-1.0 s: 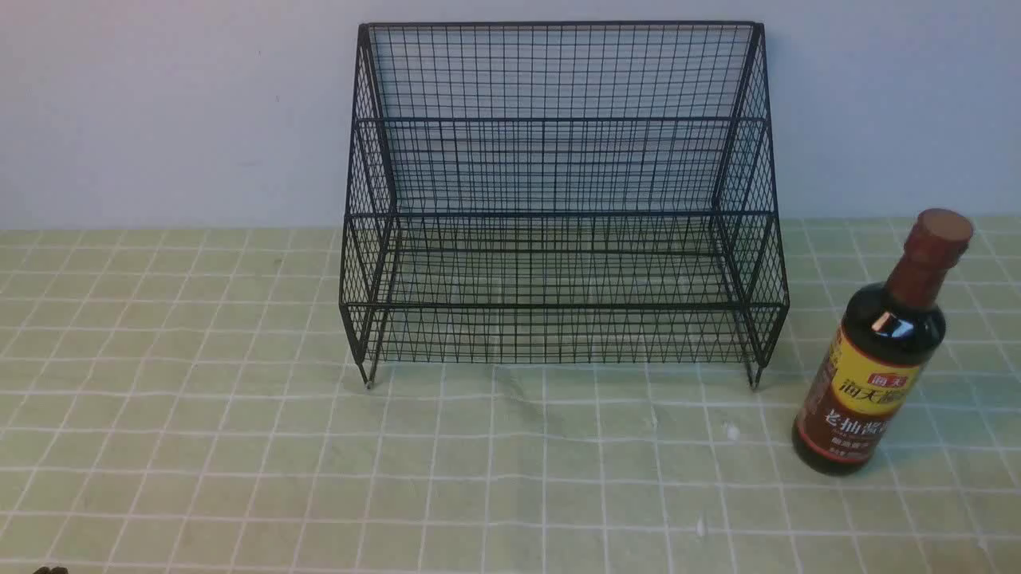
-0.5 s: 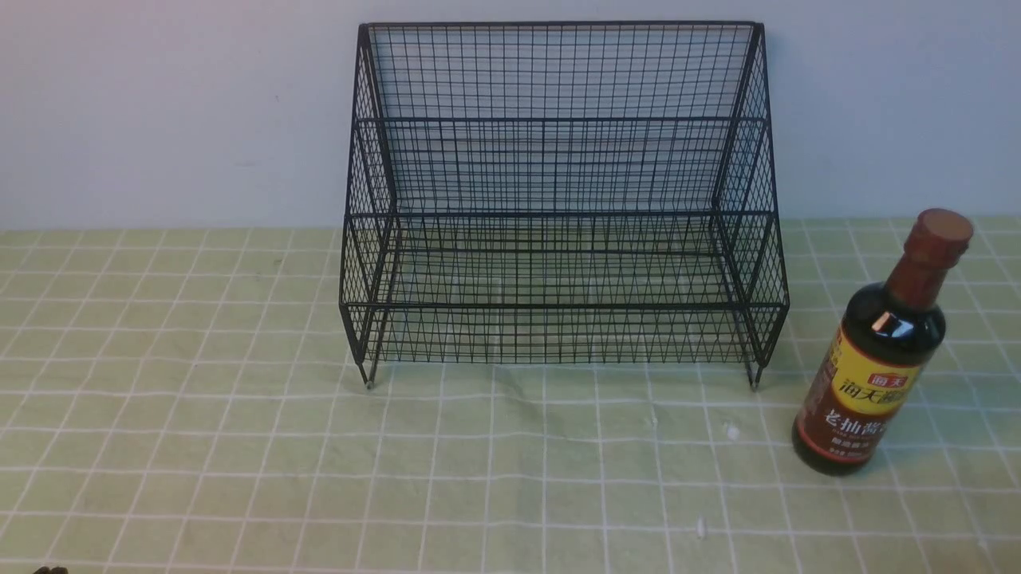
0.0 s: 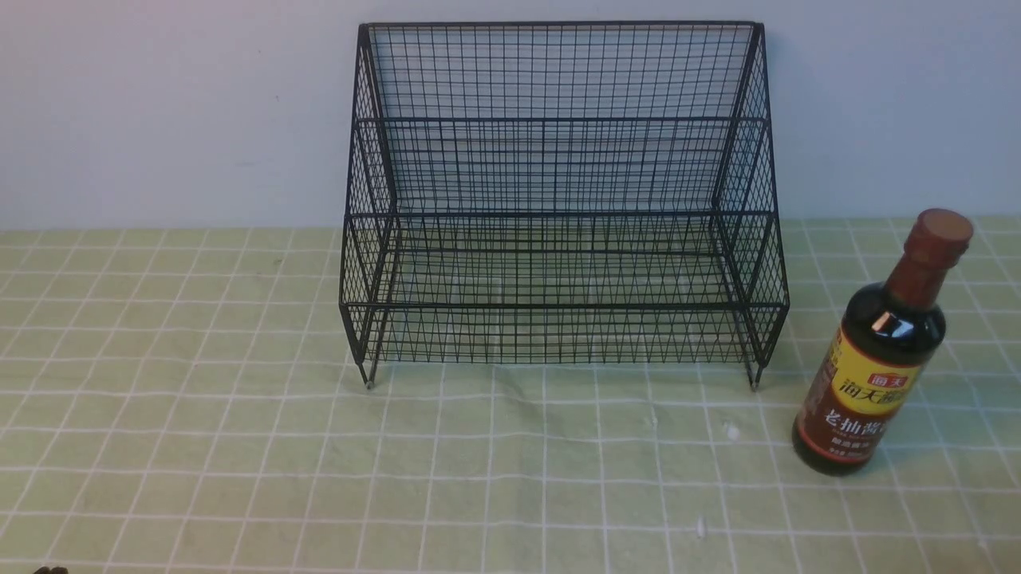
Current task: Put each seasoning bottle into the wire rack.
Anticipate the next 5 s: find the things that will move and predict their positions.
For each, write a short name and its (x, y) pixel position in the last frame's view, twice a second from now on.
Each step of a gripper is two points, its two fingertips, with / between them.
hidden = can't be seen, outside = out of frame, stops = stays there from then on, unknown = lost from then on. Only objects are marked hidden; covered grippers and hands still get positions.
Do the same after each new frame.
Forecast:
dark soy sauce bottle: (876, 354) (876, 354) (876, 354) (876, 354) (876, 354) (877, 354) (877, 354) (908, 285) (943, 80) (849, 77) (754, 74)
robot's right gripper: outside outside outside outside (885, 179)/(969, 178) (855, 245)/(934, 237) (886, 261)/(921, 255) (918, 169)/(956, 158) outside outside outside

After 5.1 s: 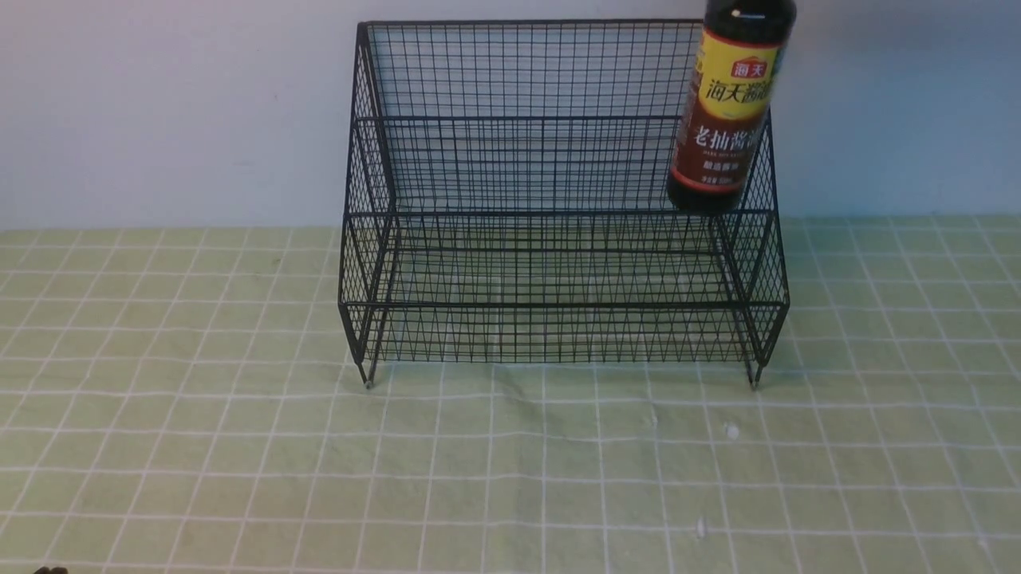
dark soy sauce bottle: (735, 73) (717, 154) (707, 182) (698, 180) stops
robot's right gripper: outside (699, 57)/(723, 47) (700, 87)/(726, 81) (682, 52)/(726, 47) outside outside outside outside outside outside outside

